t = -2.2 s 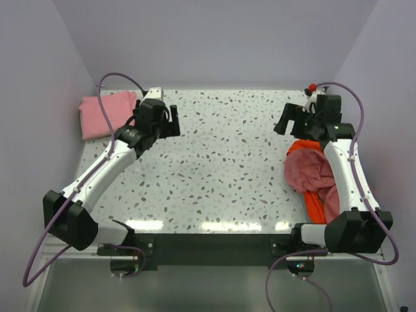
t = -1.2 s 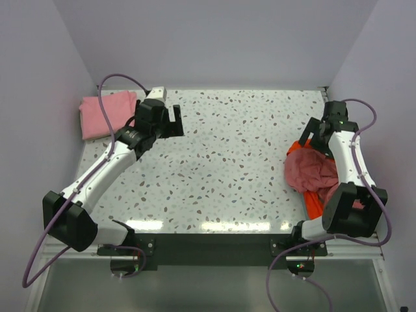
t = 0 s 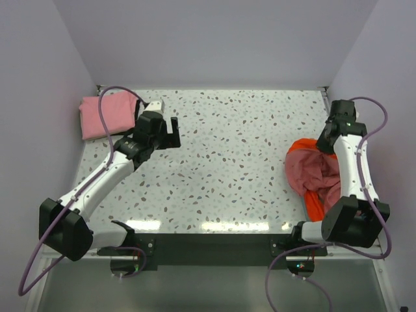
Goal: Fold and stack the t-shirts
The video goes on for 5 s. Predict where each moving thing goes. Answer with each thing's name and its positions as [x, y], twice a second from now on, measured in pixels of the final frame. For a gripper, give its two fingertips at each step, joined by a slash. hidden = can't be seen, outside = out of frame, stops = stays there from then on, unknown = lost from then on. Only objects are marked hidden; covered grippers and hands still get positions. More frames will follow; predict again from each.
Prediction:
dusty red t-shirt: [323, 181] [340, 164] [340, 149] [298, 116] [259, 115] [212, 138] [208, 159] stops
robot's left gripper: [156, 139]/[179, 138] [159, 138]/[181, 138] [162, 135]/[184, 134] [159, 133]/[182, 132] [155, 132]/[179, 131] [145, 134]/[169, 132] [142, 154]/[165, 151] [153, 186]/[172, 184] [155, 192]/[170, 190] [163, 191]/[165, 190] [165, 190]/[165, 190]
robot's right gripper: [324, 150]/[324, 151] [359, 105]/[360, 106] [397, 54]/[398, 54] outside [247, 11]/[247, 10] [204, 34]/[204, 34] [258, 118]/[269, 121] [263, 123]/[281, 129] [255, 124]/[273, 129] [243, 122]/[260, 125] [215, 125]/[231, 125]

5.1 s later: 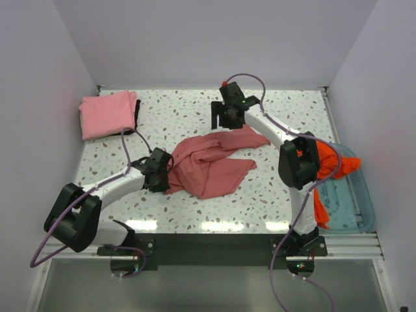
dusty red t-shirt: [209, 161] [210, 160] [210, 160] [209, 145] [216, 106] [231, 104] [227, 127] [225, 117] [221, 79] [222, 93] [224, 126]
robot's left gripper: [165, 190]/[165, 190] [166, 188]/[166, 188] [162, 181]/[162, 181] [151, 133]/[151, 133] [133, 69]/[133, 69] [76, 43]/[76, 43] [119, 39]/[119, 39] [148, 65]/[148, 65] [117, 38]/[117, 38] [90, 33]/[90, 33] [142, 79]/[143, 79]
robot's right gripper: [214, 128]/[230, 128] [216, 138]/[230, 137] [227, 139]/[227, 139] [261, 104]/[261, 104] [296, 62]/[297, 62] [355, 43]/[356, 43] [343, 17]/[344, 17] [282, 52]/[283, 52] [334, 17]/[335, 17] [384, 10]/[385, 10] [283, 23]/[284, 23]

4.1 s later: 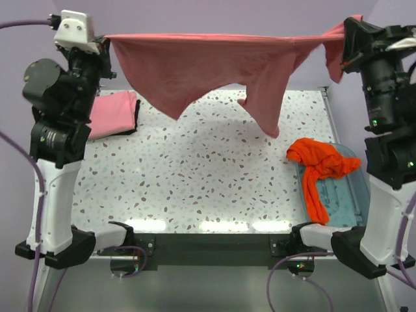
dusty red t-shirt: [220, 68] [222, 102] [225, 135] [227, 162] [227, 162] [227, 162] [223, 156] [218, 146] [217, 143] stops
robot's left gripper: [106, 36]/[106, 36] [100, 35]/[100, 35] [131, 91]/[152, 95] [142, 91]/[165, 91] [164, 135]/[184, 132] [168, 147]/[186, 143] [162, 138]/[180, 134] [157, 124]/[175, 122] [156, 119]/[174, 117] [130, 143]/[152, 137] [127, 182]/[144, 169]
robot's right gripper: [354, 15]/[355, 15] [373, 8]/[373, 8] [256, 41]/[264, 40] [242, 83]/[265, 80] [249, 126]/[270, 126] [245, 141]/[266, 141] [241, 148]/[260, 148] [233, 137]/[251, 137] [229, 130]/[248, 130] [236, 116]/[256, 115] [241, 141]/[261, 142]

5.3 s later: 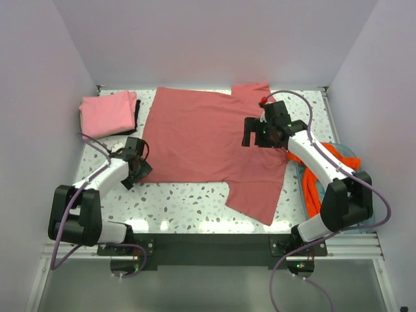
dusty red t-shirt: [217, 142] [217, 142] [217, 142] [217, 142] [217, 142] [217, 142] [217, 142] [217, 142] [216, 144] [217, 140] [215, 133]
robot's left gripper: [133, 185]/[145, 174] [137, 182]/[142, 178] [139, 181]/[140, 181] [141, 180]/[141, 180] [145, 174]/[145, 174] [145, 174]/[145, 174] [143, 176]/[143, 176] [139, 177]/[139, 177] [136, 184]/[136, 184] [141, 161]/[141, 161] [144, 142]/[144, 142]
robot's right gripper: [243, 144]/[264, 145] [246, 151]/[267, 152] [247, 156]/[269, 158] [254, 188]/[276, 193] [267, 215]/[282, 220] [266, 222]/[276, 225] [269, 222]/[269, 222] [270, 210]/[271, 210] [275, 214]/[275, 214] [264, 182]/[264, 182] [258, 132]/[258, 132]

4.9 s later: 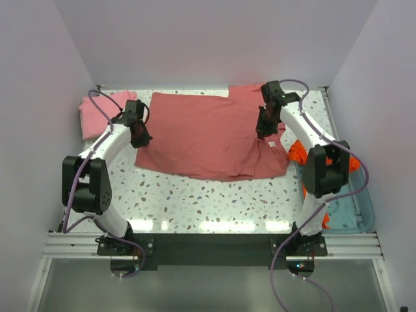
dusty red t-shirt: [215, 133] [215, 130] [214, 128] [214, 126] stops
robot's left gripper: [145, 145]/[145, 145] [144, 135]/[144, 135] [146, 128]/[146, 128] [145, 126]/[145, 126] [143, 125]/[143, 125] [142, 125]/[142, 125] [142, 121]/[142, 121] [134, 126]/[152, 120] [131, 147]/[147, 143] [134, 147]/[146, 143] [138, 149]/[144, 147]
robot's right gripper: [259, 137]/[259, 137] [257, 123]/[257, 123] [260, 110]/[260, 110] [260, 115]/[260, 115] [265, 113]/[265, 113] [269, 109]/[269, 109] [271, 107]/[271, 107] [262, 102]/[280, 107] [267, 137]/[283, 140] [266, 140]/[279, 143] [266, 145]/[278, 147]

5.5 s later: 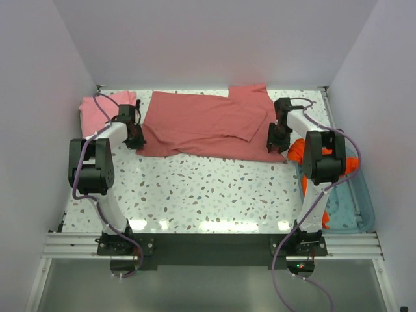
dusty red t-shirt: [214, 124] [217, 128] [216, 135] [216, 141] stops
robot's left gripper: [142, 148]/[142, 148] [140, 146]/[140, 146] [135, 153]/[135, 153] [121, 158]/[136, 154] [129, 150]/[144, 147] [136, 154]/[144, 153] [141, 153]/[141, 153] [139, 153]/[142, 152] [143, 143]/[163, 142] [185, 154]/[203, 159] [184, 162]/[202, 166]
robot's right gripper: [270, 151]/[278, 153] [277, 156]/[278, 156] [281, 164]/[282, 165] [279, 173]/[291, 174] [276, 167]/[285, 168] [274, 169]/[280, 170] [278, 169]/[278, 169] [280, 170]/[280, 170] [274, 153]/[286, 155] [250, 156]/[261, 157] [247, 156]/[257, 158]

